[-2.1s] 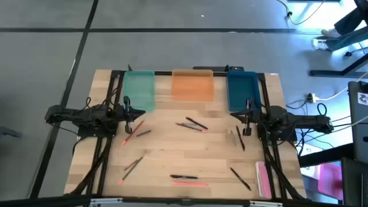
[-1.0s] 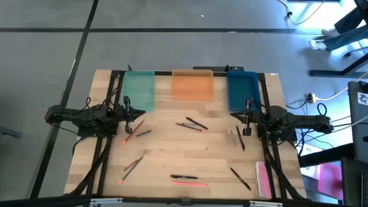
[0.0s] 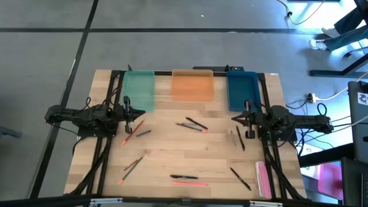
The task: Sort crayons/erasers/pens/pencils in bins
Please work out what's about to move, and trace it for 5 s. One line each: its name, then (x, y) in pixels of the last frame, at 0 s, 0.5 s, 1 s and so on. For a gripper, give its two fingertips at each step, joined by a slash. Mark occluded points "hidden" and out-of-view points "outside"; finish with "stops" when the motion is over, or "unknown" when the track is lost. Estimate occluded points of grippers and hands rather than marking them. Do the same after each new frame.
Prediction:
robot's left gripper: (145, 112)/(145, 112) (145, 110)/(145, 110) (140, 101)/(140, 101) (143, 102)/(143, 102) (134, 123)/(134, 123) (135, 128)/(135, 128) (135, 126)/(136, 127) (131, 127)/(133, 129) (132, 128)/(135, 130) stops
robot's right gripper: (231, 119)/(231, 119) (232, 121)/(232, 120) (237, 113)/(237, 112) (229, 106)/(229, 106) (222, 113)/(222, 113) (223, 120)/(223, 120) stops

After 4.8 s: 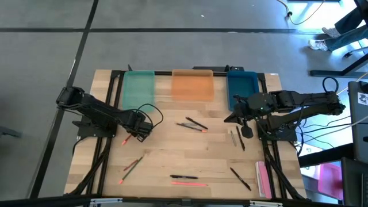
red pencil with pink eraser: (133, 132) (133, 132) (133, 132) (133, 132) (133, 132) (136, 132) (139, 130) (142, 120) (140, 101) (139, 86) (141, 86)
robot's left gripper: (133, 129)/(135, 131) (134, 129)/(136, 131) (134, 130)/(136, 132) (135, 131)/(135, 131) (135, 131)/(135, 132) (139, 130)/(139, 130) (143, 129)/(143, 129) (146, 115)/(146, 115) (144, 92)/(144, 92) (142, 82)/(142, 82) (141, 86)/(142, 86)
robot's right gripper: (224, 122)/(224, 122) (224, 122)/(224, 122) (224, 122)/(224, 122) (224, 122)/(224, 122) (224, 122)/(224, 122) (224, 122)/(224, 122) (224, 122)/(224, 122) (224, 121)/(224, 121) (223, 109)/(223, 109) stops

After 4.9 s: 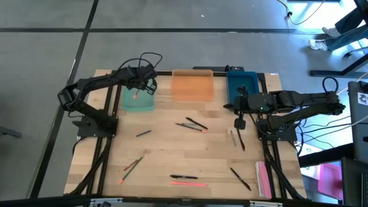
robot's left gripper: (143, 84)/(143, 84) (142, 86)/(142, 86) (141, 88)/(141, 88) (141, 88)/(141, 88) (140, 88)/(143, 89) (145, 81)/(147, 83) (152, 93)/(153, 96) (154, 104)/(154, 107) stops
robot's right gripper: (223, 107)/(224, 107) (223, 107)/(223, 107) (223, 107)/(223, 107) (223, 107)/(223, 107) (223, 107)/(223, 107) (221, 106)/(221, 105) (209, 114)/(209, 114) (200, 122)/(200, 122) (189, 123)/(191, 119) stops

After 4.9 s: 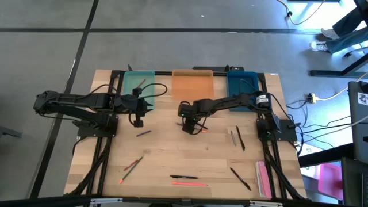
black pen: (197, 123) (197, 122) (197, 122) (198, 121) (199, 120) (196, 113) (195, 94) (195, 86) stops
robot's right gripper: (189, 122)/(190, 118) (189, 121)/(190, 117) (189, 119)/(190, 117) (189, 118)/(190, 117) (191, 117)/(191, 116) (186, 111)/(187, 110) (184, 87)/(184, 86) (186, 83)/(187, 82) (187, 84)/(188, 83) (188, 85)/(189, 83) (192, 90)/(193, 87)

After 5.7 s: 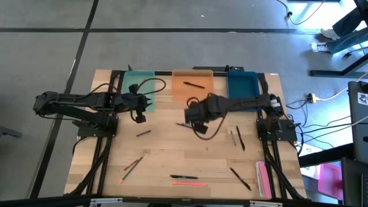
robot's left gripper: (151, 100)/(151, 103) (151, 102)/(152, 105) (151, 103)/(152, 106) (156, 108)/(156, 112) stops
robot's right gripper: (204, 115)/(205, 111) (207, 125)/(208, 122) (224, 122)/(227, 120) (229, 131)/(232, 130) (232, 134)/(235, 133) (231, 136)/(234, 136) (231, 136)/(233, 135) (231, 136)/(233, 135) (231, 136)/(233, 135) (231, 135)/(232, 135) (226, 132)/(227, 131)

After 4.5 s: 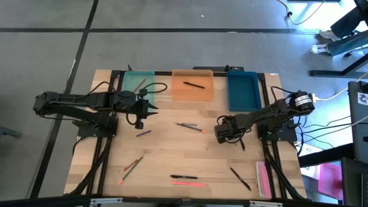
grey crayon: (233, 138) hidden hidden hidden (235, 95) (235, 97) (235, 99) (233, 101) (231, 102) stops
robot's left gripper: (158, 110)/(158, 113) (158, 110)/(158, 113) (158, 110)/(158, 113) (158, 109)/(158, 113) (159, 107)/(159, 110) (159, 107)/(159, 110) (159, 107)/(159, 110) (159, 107)/(159, 110) (159, 107)/(159, 110) (154, 106)/(154, 109) (148, 112)/(148, 115)
robot's right gripper: (231, 135)/(232, 135) (226, 132)/(227, 131) (223, 120)/(224, 120) (226, 100)/(227, 99) (233, 91)/(235, 90) (233, 96)/(234, 95) (234, 97)/(235, 97) (232, 97)/(234, 96) (231, 95)/(234, 94) (221, 91)/(224, 89) (205, 123)/(205, 119)

